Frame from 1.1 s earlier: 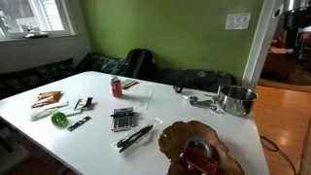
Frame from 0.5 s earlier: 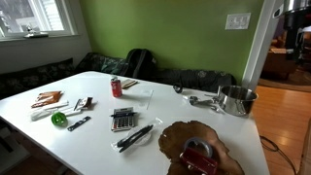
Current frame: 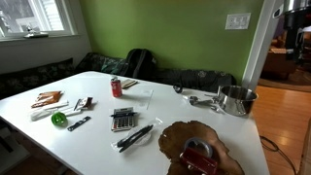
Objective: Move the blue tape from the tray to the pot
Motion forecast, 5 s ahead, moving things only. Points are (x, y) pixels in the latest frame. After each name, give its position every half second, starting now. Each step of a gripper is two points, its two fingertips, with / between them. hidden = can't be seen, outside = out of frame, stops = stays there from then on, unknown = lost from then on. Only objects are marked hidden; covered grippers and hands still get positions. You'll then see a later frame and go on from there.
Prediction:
blue tape roll: (198, 150) (198, 150) (198, 150) (198, 150) (198, 150) (198, 150) (198, 150) (198, 150) (198, 150) (198, 150) (192, 146)
gripper: (295, 59)/(290, 60) (282, 57)/(279, 60) (238, 60)/(242, 68) (229, 64)/(237, 72) (202, 97)/(215, 110) (213, 126)/(225, 145) (217, 117)/(223, 135) (205, 118)/(208, 135) (199, 126)/(201, 143) (192, 131)/(193, 144) (190, 137)/(191, 140)

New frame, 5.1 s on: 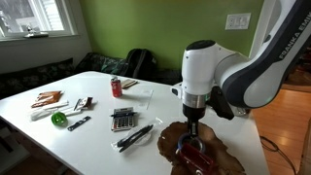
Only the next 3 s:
blue tape roll: (191, 145) (205, 116) (230, 101) (231, 94) (233, 93) (235, 92) (237, 92)
red toy car: (195, 159) (193, 153) stops
gripper: (190, 135)/(191, 138) (205, 105)/(205, 107) (241, 96)/(240, 97) (235, 84)/(234, 85) (253, 80)/(251, 81) (254, 91)/(251, 91) (246, 93)/(241, 94)

